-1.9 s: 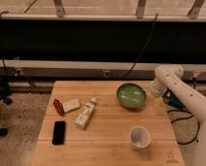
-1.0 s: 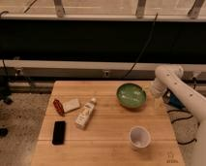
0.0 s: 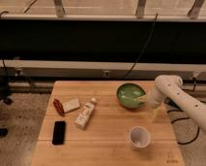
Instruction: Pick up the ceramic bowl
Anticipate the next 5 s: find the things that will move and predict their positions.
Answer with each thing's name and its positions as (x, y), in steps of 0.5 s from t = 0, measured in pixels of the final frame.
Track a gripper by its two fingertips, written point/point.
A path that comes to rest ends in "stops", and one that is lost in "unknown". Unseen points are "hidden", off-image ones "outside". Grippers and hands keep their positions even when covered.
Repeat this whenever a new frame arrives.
robot's right gripper: (150, 119)/(136, 102) (145, 116)/(137, 107) (144, 111)/(143, 110) (143, 109)/(142, 108) (144, 108)/(143, 107) (144, 107)/(143, 106) (143, 105)/(142, 104) (143, 104)/(142, 103) (143, 103)/(142, 102) stops

